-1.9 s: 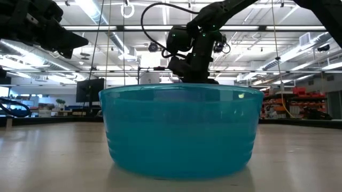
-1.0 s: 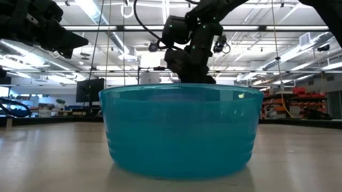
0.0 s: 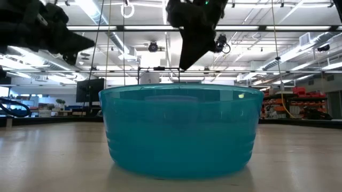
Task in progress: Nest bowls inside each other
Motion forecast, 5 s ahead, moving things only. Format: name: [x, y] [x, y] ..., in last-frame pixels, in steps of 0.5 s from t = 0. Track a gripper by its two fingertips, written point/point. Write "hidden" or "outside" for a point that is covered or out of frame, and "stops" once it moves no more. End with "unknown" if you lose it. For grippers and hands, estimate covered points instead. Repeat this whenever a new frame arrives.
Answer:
robot's left gripper: [95, 45]/[94, 45] [99, 80]/[99, 79] [110, 82]/[110, 81] [146, 81]/[146, 81] [157, 109]/[157, 109] [156, 110]/[156, 110] [145, 90]/[145, 90] [78, 97]/[78, 97] [28, 71]/[28, 71] outside outside
robot's right gripper: [182, 69]/[184, 70] [191, 46]/[192, 47] [221, 64]/[222, 65] [222, 69]/[222, 69] [239, 52]/[239, 52] [239, 52]/[239, 52] [245, 64]/[245, 64] [246, 64]/[247, 65] [247, 64]/[247, 65] [251, 65]/[251, 67] [256, 67]/[256, 68]

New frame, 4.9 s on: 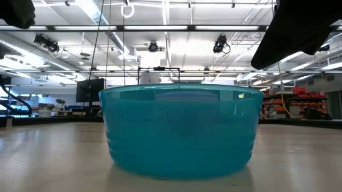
orange bowl: hidden hidden hidden hidden hidden hidden hidden hidden [4, 117] [21, 98] [90, 37]
robot's left gripper: outside outside outside outside outside outside outside outside outside [25, 91]/[25, 91] [111, 42]/[111, 42]
robot's right gripper: [256, 67]/[256, 68] [257, 67]/[257, 68] [257, 67]/[257, 68] [256, 66]/[256, 67] [256, 64]/[256, 69] [260, 62]/[260, 68] [266, 61]/[265, 66] [265, 61]/[265, 66] [265, 60]/[264, 66] [262, 59]/[262, 65] [262, 60]/[262, 65]

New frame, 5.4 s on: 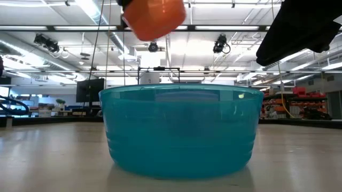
orange bowl: [154, 17] [161, 46] [175, 62] [174, 78] [159, 92] [151, 99] [151, 102] stops
robot's left gripper: [151, 30]/[151, 30] [159, 59]/[159, 59] [175, 69]/[175, 69] [174, 89]/[174, 89] [155, 98]/[155, 98] [147, 99]/[147, 99] [146, 99]/[148, 97] [148, 69]/[149, 64] [104, 41]/[100, 37] outside outside
robot's right gripper: [262, 60]/[262, 65] [294, 69]/[293, 74] outside outside outside/[340, 92] outside/[340, 92] [339, 87]/[336, 90] [334, 85]/[331, 88] [329, 83]/[327, 87] [259, 41]/[259, 48] [214, 3]/[216, 15]

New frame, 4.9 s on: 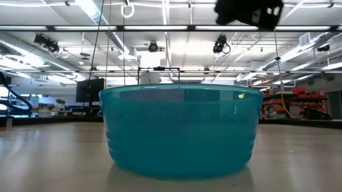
teal translucent bowl: [181, 130] [181, 130] [181, 130] [179, 130] [177, 130] [170, 130] [170, 130] [170, 130] [268, 131] [215, 122] [190, 95]
robot's right gripper: [222, 14]/[223, 25] [237, 5]/[238, 17] [231, 49]/[233, 57] [216, 76]/[219, 81] [225, 104]/[227, 107] [218, 95]/[220, 100] [222, 92]/[225, 97] [219, 96]/[221, 101] [225, 144]/[227, 146] [215, 128]/[216, 128] [211, 126]/[211, 126]

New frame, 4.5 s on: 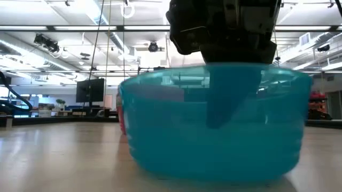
teal translucent bowl: [215, 122] [190, 95] [166, 69] [141, 42] [146, 58] [151, 73] [151, 80] [150, 84] [149, 85] [146, 84] [143, 92]
orange bowl: [151, 102] [151, 102] [151, 102] [151, 102] [151, 102] [151, 102] [149, 102] [147, 100] [148, 91] [145, 90] [142, 97]
purple bowl: [150, 107] [150, 107] [150, 107] [150, 107] [150, 107] [150, 107] [149, 106] [147, 104] [146, 95] [144, 95] [142, 102]
yellow bowl: [150, 111] [150, 111] [150, 111] [150, 111] [150, 111] [150, 111] [148, 111] [146, 109] [145, 100] [143, 100] [141, 107]
green bowl: [150, 115] [150, 115] [150, 115] [150, 115] [150, 115] [150, 115] [148, 115] [146, 113] [144, 105] [142, 105] [141, 112]
red bowl: [150, 120] [150, 120] [150, 120] [150, 120] [150, 120] [150, 120] [148, 120] [146, 118] [143, 110] [141, 110] [140, 117]
robot's right gripper: [215, 128]/[216, 128] [211, 126]/[211, 126] [181, 67]/[181, 67] [154, 57]/[154, 57] [160, 68]/[160, 68] [159, 74]/[159, 74] [163, 95]/[163, 95] [162, 95]/[163, 95] [162, 99]/[162, 99] [160, 97]/[162, 98] [155, 83]/[157, 85]

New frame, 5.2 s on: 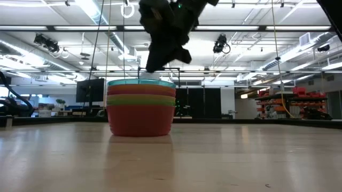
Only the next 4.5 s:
robot's left gripper: outside outside outside outside outside outside outside outside [68, 17]/[68, 16] [67, 10]/[67, 9]
robot's right gripper: [148, 70]/[150, 73] outside outside outside outside outside outside outside outside outside

